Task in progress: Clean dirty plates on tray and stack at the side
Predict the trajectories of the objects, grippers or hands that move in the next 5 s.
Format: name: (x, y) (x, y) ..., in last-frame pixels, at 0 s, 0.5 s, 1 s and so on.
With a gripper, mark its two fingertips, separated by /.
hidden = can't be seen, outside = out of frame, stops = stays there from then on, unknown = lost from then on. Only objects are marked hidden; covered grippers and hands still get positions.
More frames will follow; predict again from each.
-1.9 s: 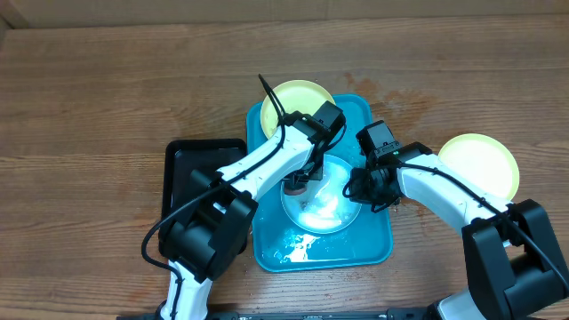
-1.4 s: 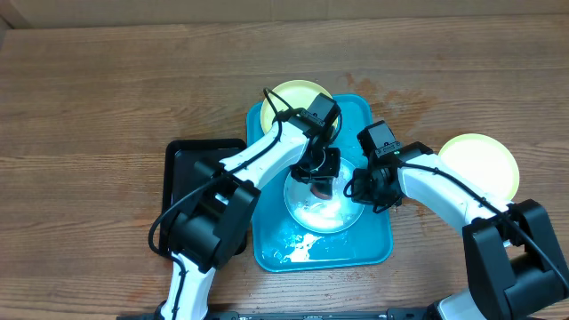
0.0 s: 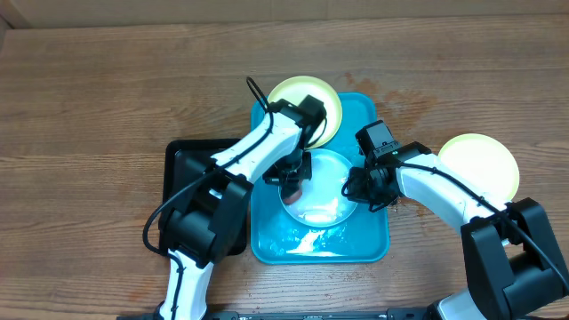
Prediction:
light blue plate: (318, 188) (325, 180) (325, 187) (321, 187) (319, 187) (321, 189) (329, 194) (267, 171) (217, 152) stops
green and red sponge: (292, 190) (333, 166) (343, 198) (313, 193) (283, 186) (242, 201) (216, 220) (214, 216) (212, 212) hidden hidden
robot's left gripper: (285, 185)/(285, 185) (338, 167)/(338, 167) (349, 200)/(350, 200) (319, 211)/(319, 211) (276, 180)/(277, 180) (206, 175)/(206, 174) (198, 209)/(212, 203) (146, 179)/(176, 162) (111, 184)/(157, 162) stops
robot's right gripper: (359, 200)/(359, 200) (363, 198)/(363, 198) (364, 199)/(364, 199) (363, 199)/(363, 199) (358, 199)/(359, 199) (360, 199)/(360, 199) (370, 204)/(370, 204) (310, 147)/(310, 147) (268, 146)/(268, 146) (263, 157)/(264, 157) (265, 156)/(265, 156)

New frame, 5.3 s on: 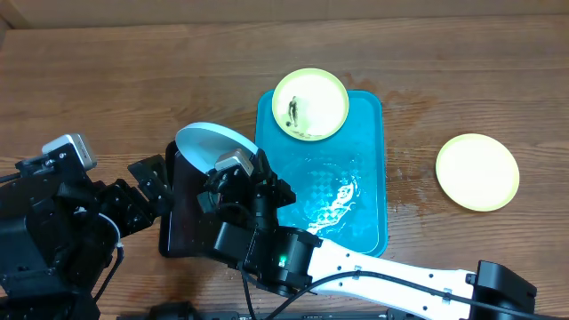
light blue plate: (218, 153) (234, 143) (334, 110) (480, 147) (478, 172) stops
yellow plate: (310, 104) (310, 104) hidden (310, 104) (310, 104) (310, 104) (312, 110) (324, 132) (331, 162) (323, 176) (323, 176)
robot's left gripper: (108, 185)/(161, 160) (108, 185)/(161, 160) (107, 181)/(159, 155) (109, 177)/(161, 151) (114, 171)/(165, 146) (117, 170)/(170, 148) (118, 174)/(171, 153) (121, 179)/(174, 158) (145, 193)/(188, 173) (177, 219)/(211, 205) (212, 222)/(214, 221)
robot's right gripper: (265, 156)/(265, 156) (284, 141)/(284, 141) (413, 113)/(413, 113) (504, 191)/(505, 191) (457, 121)/(469, 133) (349, 83)/(380, 79) (349, 116)/(350, 116) (373, 116)/(373, 116) (358, 173)/(358, 173) (360, 179)/(370, 181) (365, 174)/(379, 176)

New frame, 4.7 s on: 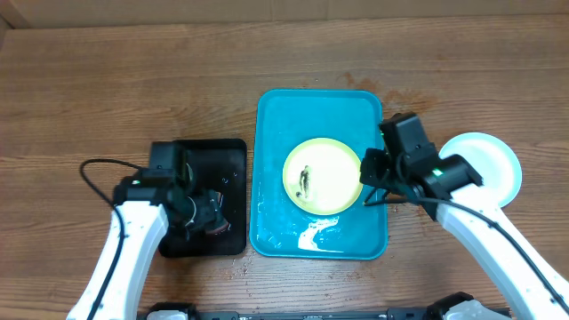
green and red sponge: (212, 212) (218, 208) (219, 195) (216, 189) (214, 190) (215, 196) (213, 163) (244, 148) (297, 161) (323, 169) (331, 174)
small black tray: (204, 197) (205, 187) stops
robot's left gripper: (188, 229)/(217, 216) (215, 210)/(215, 210) (198, 189)/(221, 183) (213, 197)/(213, 197) (204, 186)/(217, 183) (216, 195)/(216, 195) (208, 160)/(209, 160) (250, 135)/(250, 135) (302, 152)/(303, 152) (308, 176)/(308, 176) (294, 170)/(295, 170)
robot's right gripper: (364, 171)/(376, 173) (365, 174)/(379, 177) (366, 176)/(380, 178) (366, 176)/(380, 178) (366, 176)/(381, 178) (367, 177)/(381, 179) (395, 163)/(414, 170) (361, 169)/(376, 170) (357, 179)/(357, 179) stops

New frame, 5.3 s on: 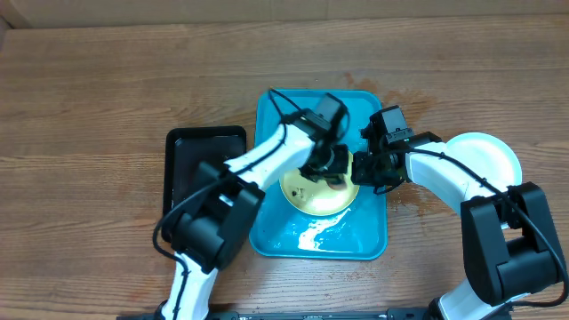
yellow plate: (319, 177) (319, 176) (317, 175) (317, 171) (320, 169) (317, 173) (313, 176) (313, 179) (314, 180) (299, 167) (261, 156)
green and red sponge: (336, 177) (321, 186) (293, 182) (300, 164) (310, 156) (300, 164) (289, 173) (261, 175) (221, 173) (217, 188) (220, 200)
robot's left gripper: (340, 177)/(340, 177) (328, 203)/(328, 203) (283, 185)/(283, 185) (285, 161)/(285, 161) (334, 171)/(334, 171) (317, 192)/(317, 192) (276, 176)/(276, 176) (274, 162)/(274, 162) (205, 159)/(205, 159) (197, 194)/(226, 183) (145, 156)/(191, 133)
robot's right gripper: (357, 181)/(357, 181) (357, 182)/(357, 182) (355, 183)/(355, 183) (353, 184)/(353, 184) (357, 182)/(357, 182) (354, 185)/(354, 185) (352, 184)/(352, 184) (352, 185)/(352, 185) (353, 186)/(354, 186) (364, 182)/(364, 182) (293, 150)/(294, 150)

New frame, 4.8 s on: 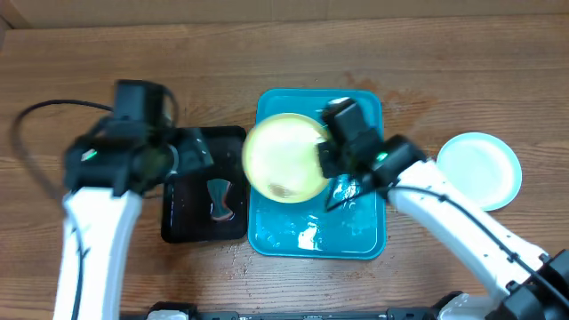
yellow plate: (287, 157) (221, 155) (220, 167) (220, 167) (230, 146) (323, 104) (438, 142) (464, 165) (468, 169) (473, 170) (473, 170)
robot's left gripper: (167, 169)/(204, 151) (132, 161)/(184, 140) (132, 164)/(184, 142) (132, 163)/(184, 142) (132, 163)/(184, 141) (133, 161)/(185, 140) (135, 159)/(188, 138) (137, 168)/(191, 150) (138, 174)/(191, 155) stops
robot's right gripper: (332, 154)/(332, 154) (270, 148)/(270, 148) (258, 159)/(258, 159) (258, 158)/(258, 158) (265, 147)/(266, 147) (349, 117)/(350, 117) (484, 175)/(484, 175) (491, 165)/(501, 181) (422, 154)/(422, 154) (434, 178)/(435, 179) (371, 157)/(413, 154)

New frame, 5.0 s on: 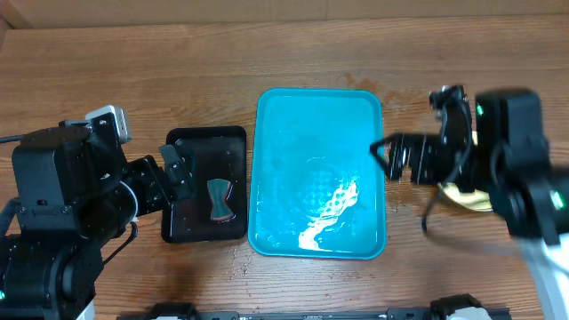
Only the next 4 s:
robot's left gripper: (138, 174)/(191, 155) (138, 174)/(191, 155) (138, 173)/(191, 155) (138, 173)/(191, 155) (138, 173)/(191, 155) (139, 159)/(195, 157) (170, 188)/(218, 196) (177, 186)/(222, 192) (177, 186)/(222, 192)
robot's right gripper: (371, 157)/(413, 154) (402, 161)/(455, 147) (393, 198)/(438, 185) (386, 195)/(430, 179) stops

